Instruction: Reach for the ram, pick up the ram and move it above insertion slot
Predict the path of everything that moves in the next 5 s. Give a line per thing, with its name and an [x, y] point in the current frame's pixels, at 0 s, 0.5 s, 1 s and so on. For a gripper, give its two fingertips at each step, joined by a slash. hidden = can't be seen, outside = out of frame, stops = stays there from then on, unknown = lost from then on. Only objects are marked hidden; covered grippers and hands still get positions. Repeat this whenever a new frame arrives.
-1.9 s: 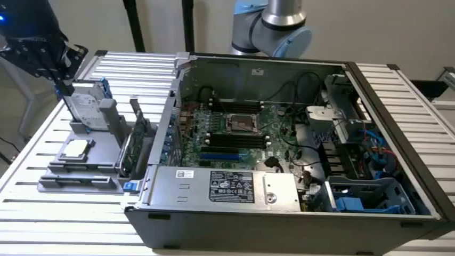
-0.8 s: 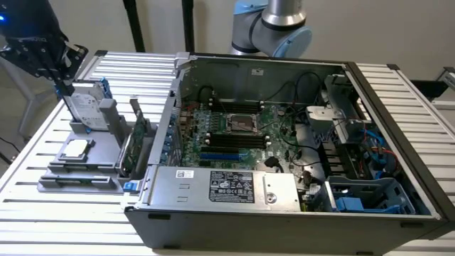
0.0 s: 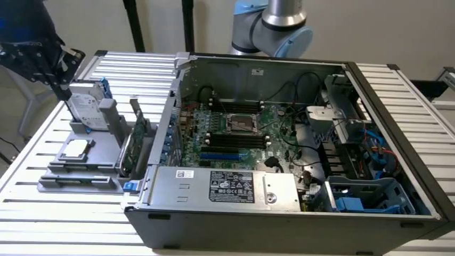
gripper: [68, 95]/[68, 95] [63, 103]/[63, 103] [58, 108]/[58, 108] [55, 112]/[54, 112] [51, 114]/[51, 114] stops

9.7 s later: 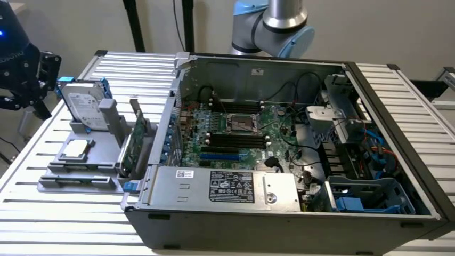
gripper: [46, 117]/[46, 117] [46, 117]/[45, 117] [46, 117]/[45, 117] [45, 117]/[45, 118] [46, 118]/[45, 118] [46, 118]/[46, 118] [47, 118]/[46, 119] [48, 119]/[48, 119] [49, 118]/[47, 121] [51, 116]/[46, 127] [53, 121]/[47, 133]

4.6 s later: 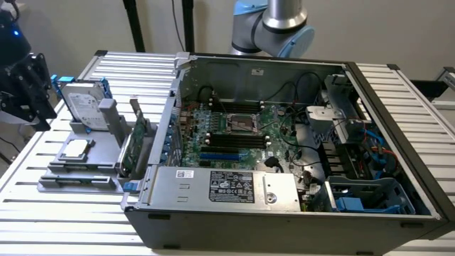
gripper: [51, 117]/[46, 129] [53, 122]/[47, 134] [54, 127]/[48, 139] [55, 133]/[49, 145] [56, 139]/[49, 151] [57, 144]/[51, 156] [60, 147]/[53, 159] [62, 150]/[56, 162] [64, 153]/[58, 165] [66, 156]/[60, 168] [68, 159]/[62, 171]

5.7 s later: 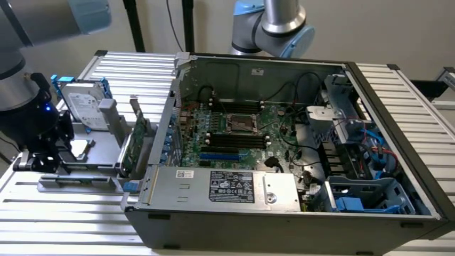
gripper: [70, 162]/[65, 174] [72, 165]/[67, 177] [74, 167]/[69, 179] [76, 170]/[71, 182] [77, 172]/[73, 184] [80, 175]/[75, 186] [81, 175]/[76, 187] [79, 179]/[78, 184] [79, 180]/[78, 182] stops

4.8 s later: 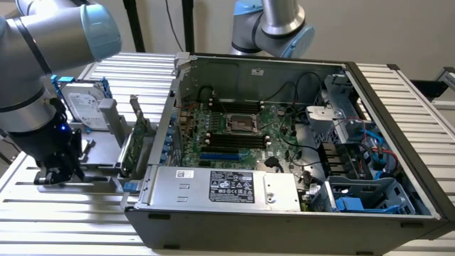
green RAM stick: [74, 179] [70, 174] [67, 169] [65, 163] [68, 156] [71, 149] [76, 141] [80, 132] [84, 123] [89, 114] [93, 106]
gripper: [78, 180]/[78, 181] [76, 176]/[75, 177] [72, 170]/[71, 172] [70, 164]/[69, 165] [70, 157]/[69, 158] [75, 149]/[74, 151] [81, 141]/[81, 143] [87, 133]/[87, 134] [93, 123]/[93, 125] [99, 114]/[98, 115] [104, 106]/[103, 107]

